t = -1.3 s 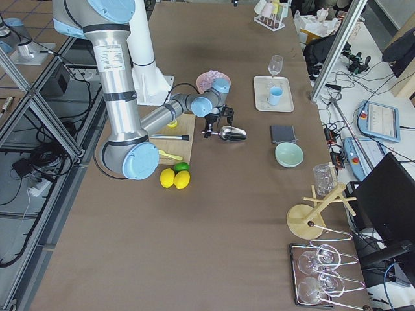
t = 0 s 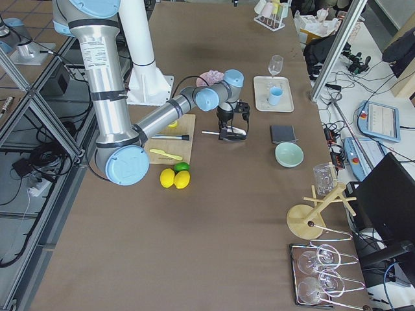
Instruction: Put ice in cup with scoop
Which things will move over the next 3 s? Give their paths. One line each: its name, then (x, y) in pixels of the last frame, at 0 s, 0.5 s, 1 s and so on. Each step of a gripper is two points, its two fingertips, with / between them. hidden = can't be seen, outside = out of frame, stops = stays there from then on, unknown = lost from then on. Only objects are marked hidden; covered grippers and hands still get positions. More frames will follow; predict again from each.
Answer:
robot's right gripper: (219, 125)/(220, 138) (223, 148)/(225, 163) (216, 181)/(219, 201) (205, 205)/(206, 228) (203, 209)/(203, 233) (204, 212)/(202, 236) (203, 212)/(202, 237)

